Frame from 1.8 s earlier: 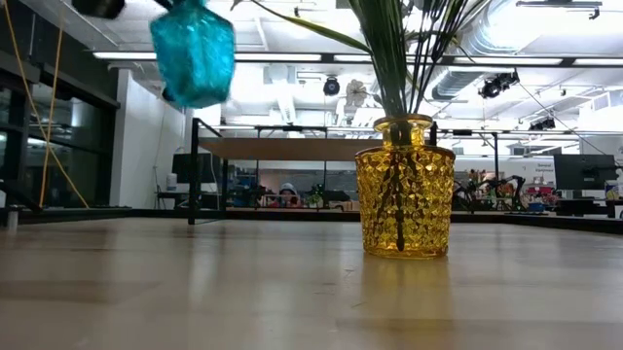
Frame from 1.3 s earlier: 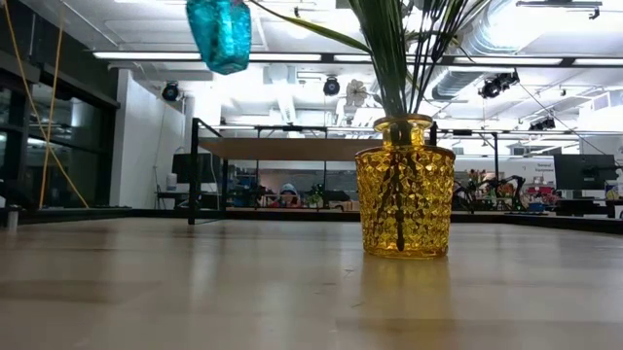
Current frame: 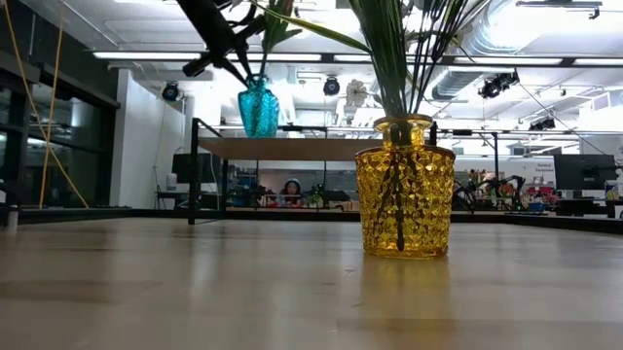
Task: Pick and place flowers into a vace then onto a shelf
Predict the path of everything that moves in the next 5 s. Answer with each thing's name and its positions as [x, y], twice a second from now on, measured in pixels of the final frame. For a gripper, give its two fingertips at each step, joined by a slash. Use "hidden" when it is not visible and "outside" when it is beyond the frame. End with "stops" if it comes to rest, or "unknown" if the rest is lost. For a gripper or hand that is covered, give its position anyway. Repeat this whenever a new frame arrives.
robot's left gripper: [253, 72]/[257, 70] [250, 77]/[254, 74] [249, 77]/[254, 74] [256, 73]/[261, 70] [254, 70]/[260, 66] [250, 76]/[256, 73] [250, 77]/[257, 73] [252, 76]/[261, 71] [252, 76]/[260, 71] [245, 71]/[253, 66] [226, 51]/[234, 47]

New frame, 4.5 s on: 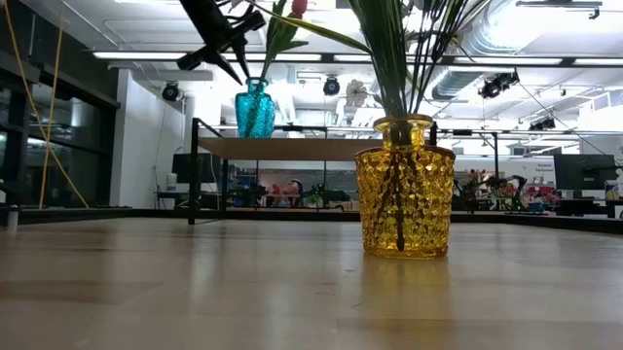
robot's left gripper: [245, 71]/[253, 66] [226, 51]/[234, 47] outside outside outside stops
robot's right gripper: outside outside outside outside outside outside/[617, 124] outside outside outside outside outside

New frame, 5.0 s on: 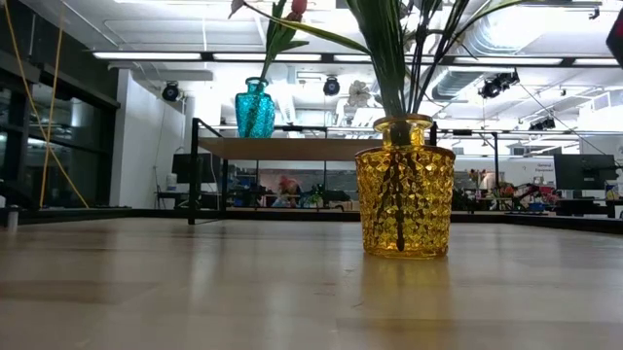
robot's right gripper: outside outside outside outside outside [588, 138]/[579, 163] outside outside outside outside outside

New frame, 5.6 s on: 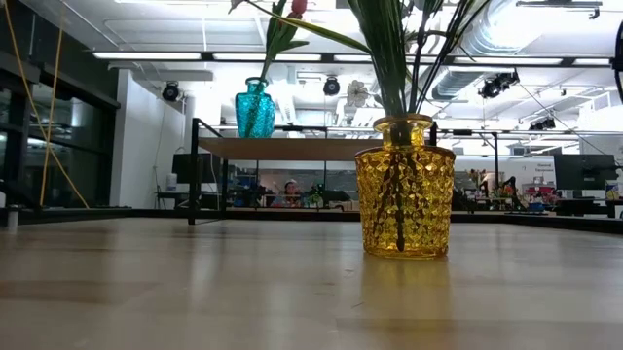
robot's left gripper: outside outside outside outside outside [74, 20]/outside [49, 26]/outside outside [213, 32]/outside [282, 106]/[370, 63] [316, 112]/[397, 77]

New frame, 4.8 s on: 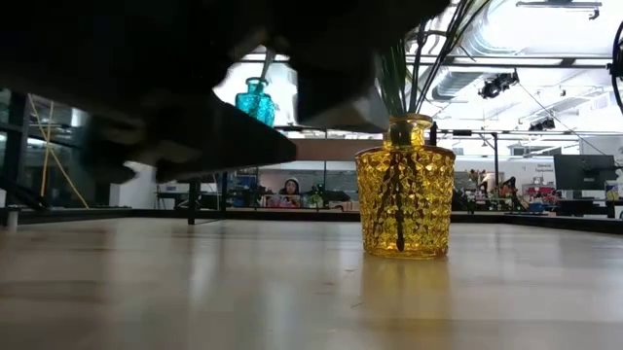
robot's left gripper: [302, 103]/[390, 59] [325, 103]/[406, 62] [347, 97]/[432, 56] [367, 91]/[456, 56] [369, 100]/[450, 75] [372, 112]/[450, 92] [373, 118]/[448, 100] [374, 121]/[448, 107] [370, 115]/[443, 103] [374, 126]/[444, 115] [372, 123]/[441, 112]

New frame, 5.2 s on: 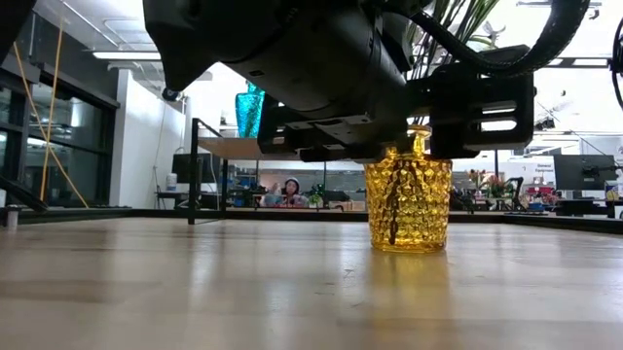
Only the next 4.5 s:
yellow glass vase with flowers: [408, 193] [408, 193] [410, 193] [412, 193] [413, 193] [414, 193] [423, 193] [437, 193] stops
robot's left gripper: [372, 120]/[441, 114] [373, 121]/[443, 114] [384, 127]/[435, 119] [393, 125]/[423, 121] [388, 127]/[429, 120] [381, 129]/[436, 116] [377, 129]/[441, 117] [400, 128]/[464, 119] [410, 123]/[474, 115] [413, 130]/[475, 118]

